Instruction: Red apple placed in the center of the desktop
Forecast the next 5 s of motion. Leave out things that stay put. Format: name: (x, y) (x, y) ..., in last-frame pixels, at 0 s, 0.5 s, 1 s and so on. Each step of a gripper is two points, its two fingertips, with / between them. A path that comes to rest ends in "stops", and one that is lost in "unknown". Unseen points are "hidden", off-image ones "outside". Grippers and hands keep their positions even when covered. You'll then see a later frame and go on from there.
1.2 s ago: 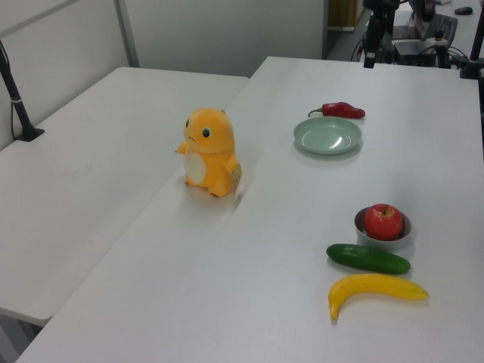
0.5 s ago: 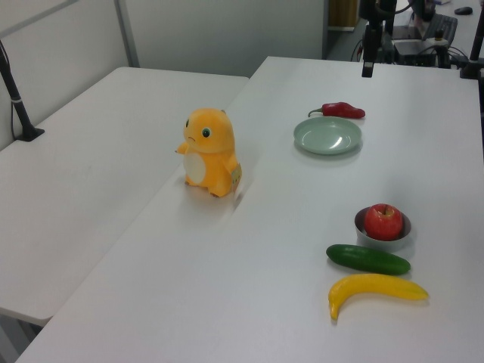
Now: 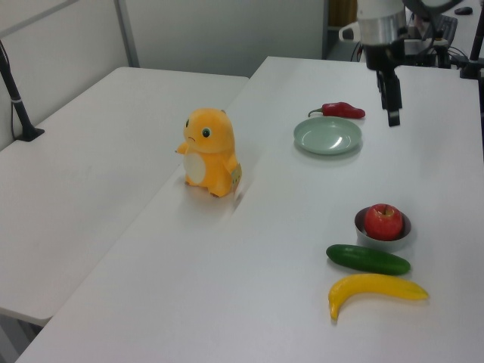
red apple: (383, 222) (383, 222) (383, 222) (383, 222) (382, 223) (383, 222) (380, 208) (365, 162) (347, 133) (328, 133) (324, 150)
gripper: (387, 109)/(393, 124) (392, 152)/(404, 171) (384, 197)/(399, 221) (381, 203)/(396, 227) (379, 209)/(393, 229) (379, 209)/(391, 227) (379, 198)/(391, 216) (364, 148)/(373, 164) (347, 113)/(351, 127) (330, 122)/(332, 134) (326, 138)/(329, 150)

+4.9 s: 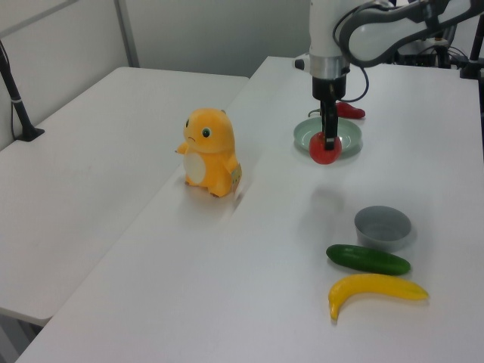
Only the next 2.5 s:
red apple: (325, 147) (318, 165) (317, 170) stops
gripper: (327, 136)/(329, 148) (320, 154)/(321, 167) (319, 159)/(321, 172) (320, 156)/(322, 173) (322, 138)/(321, 155) (363, 67)/(353, 79)

